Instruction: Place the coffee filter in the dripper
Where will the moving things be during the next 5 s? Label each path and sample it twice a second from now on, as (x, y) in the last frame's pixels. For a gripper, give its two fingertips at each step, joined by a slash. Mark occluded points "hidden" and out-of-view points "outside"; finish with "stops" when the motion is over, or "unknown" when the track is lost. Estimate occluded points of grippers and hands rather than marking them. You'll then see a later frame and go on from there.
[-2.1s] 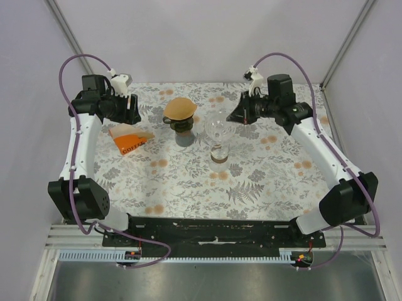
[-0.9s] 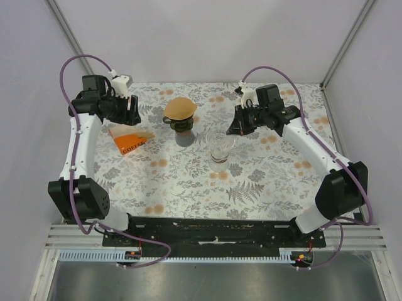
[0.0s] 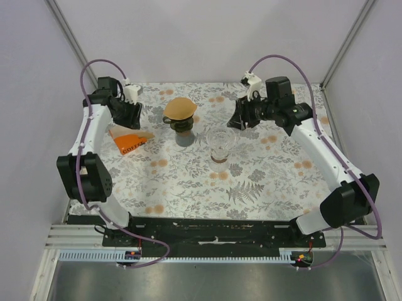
robot's left gripper: (131, 125)/(140, 128) (140, 131)/(148, 136) (138, 129)/(146, 135) (137, 130)/(147, 137) (138, 129)/(149, 136) (138, 123)/(150, 131) (132, 121)/(144, 129) (131, 125)/(137, 128) (130, 125)/(139, 131) (131, 124)/(141, 130) (138, 123)/(147, 129)
robot's right gripper: (228, 124)/(236, 120) (236, 121)/(245, 115) (235, 122)/(244, 116) (235, 123)/(243, 117) (235, 124)/(243, 117) (234, 124)/(242, 118) (234, 125)/(242, 119) (235, 127)/(243, 121) stops

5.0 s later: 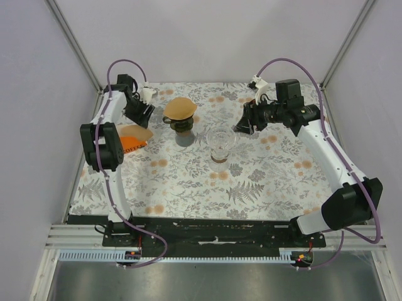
brown paper coffee filter: (135, 134) (136, 134) (138, 129) (129, 110) (147, 111) (172, 127) (178, 135) (193, 142) (201, 153) (210, 158) (213, 155)
robot's left gripper: (138, 122)/(147, 128) (143, 130)/(146, 132) (144, 124)/(144, 124) (134, 107)/(134, 107) (148, 91)/(148, 91) (173, 127)/(173, 127) (181, 128)/(181, 128) (176, 115)/(178, 142) (201, 133)/(199, 153) (213, 145)/(208, 165) (210, 157)/(210, 157)
robot's right gripper: (234, 129)/(242, 123) (234, 131)/(242, 125) (234, 131)/(242, 126) (234, 132)/(242, 126) (232, 122)/(240, 110) (205, 140)/(208, 118) (182, 135)/(182, 135) (207, 144)/(207, 144) (210, 145)/(210, 145) (207, 144)/(207, 144) (207, 146)/(205, 142)

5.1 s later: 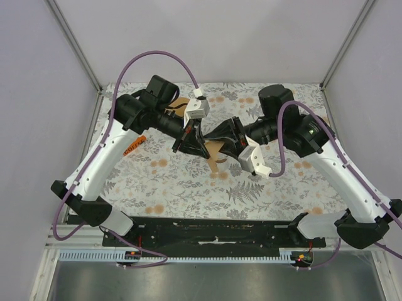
brown paper coffee filter: (213, 155) (212, 137) (211, 130) (212, 127) (216, 115) (226, 85) (220, 86) (213, 87) (208, 88) (213, 88) (214, 112)
robot's left gripper: (210, 157)/(210, 157) (208, 140)/(208, 140) (206, 134)/(206, 134) (206, 131)/(206, 131) (193, 107)/(203, 124) (199, 91)/(206, 104) (210, 74)/(225, 88) (199, 63)/(217, 73) (202, 72)/(217, 80) (210, 80)/(210, 80) (214, 104)/(214, 104)
robot's right gripper: (207, 147)/(203, 138) (223, 133)/(226, 107) (217, 150)/(216, 130) (212, 133)/(212, 133) (224, 121)/(224, 121) (232, 86)/(232, 86) (220, 82)/(220, 82) (212, 86)/(212, 86) (209, 89)/(209, 89) (203, 104)/(215, 90) (217, 120)/(223, 94)

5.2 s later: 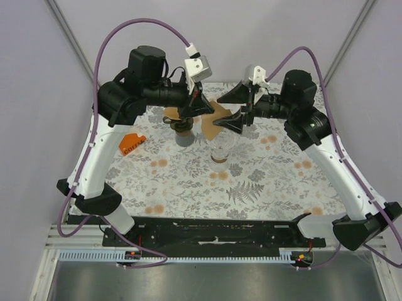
brown paper coffee filter: (215, 120) (219, 124) (220, 130) stops
robot's left gripper: (215, 110)/(215, 110) (210, 119)/(212, 126) (206, 116)/(206, 118) (207, 116)/(208, 125) (208, 115)/(208, 116) (207, 112)/(209, 125) (208, 116)/(209, 121) (208, 116)/(209, 122) (209, 116)/(209, 119) (209, 117)/(210, 120) (211, 118)/(212, 125)
robot's right gripper: (214, 121)/(217, 101) (218, 123)/(218, 123) (219, 128)/(219, 128) stops

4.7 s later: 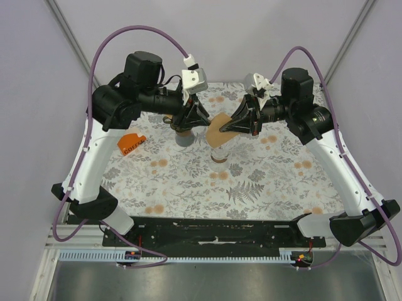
brown paper coffee filter: (220, 130) (221, 131) (220, 129) (216, 113) (211, 98) (207, 90) (205, 91) (204, 89) (204, 90) stops
robot's left gripper: (210, 117)/(211, 123) (212, 118)/(213, 127) (215, 118)/(216, 125) (217, 115)/(217, 115) (206, 91)/(206, 91) (205, 89)/(205, 89) (204, 88)/(204, 88) (203, 87)/(203, 87) (203, 88)/(203, 88) (202, 88)/(202, 88) (195, 87)/(195, 87)
robot's right gripper: (220, 128)/(220, 128) (220, 128)/(220, 128) (219, 126)/(219, 126) (218, 114)/(223, 99) (210, 97)/(223, 87) (199, 97)/(208, 92) (203, 94)/(210, 89) (205, 92)/(216, 85) (210, 84)/(218, 79) (204, 87)/(211, 83) (216, 80)/(216, 80)

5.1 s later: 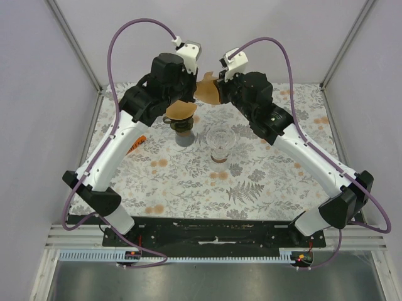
brown paper coffee filter: (207, 90) (209, 91) (210, 94) (210, 94) (217, 95) (222, 104) (221, 122) (218, 131) (220, 133) stops
robot's left gripper: (195, 87)/(195, 87) (198, 86)/(198, 87) (200, 90)/(200, 90) (203, 93)/(203, 93) (201, 94)/(207, 97) (211, 101)/(211, 101) (212, 120)/(212, 120) (212, 128)/(212, 128) (213, 131)/(213, 131) (212, 131)/(215, 133) (199, 126)/(212, 132)
robot's right gripper: (216, 80)/(216, 80) (213, 81)/(213, 81) (213, 85)/(219, 81) (215, 82)/(215, 82) (222, 91)/(222, 91) (229, 105)/(229, 105) (227, 126)/(228, 125) (226, 127)/(233, 122) (219, 130)/(219, 130) (224, 136)/(224, 136) (223, 137)/(223, 137)

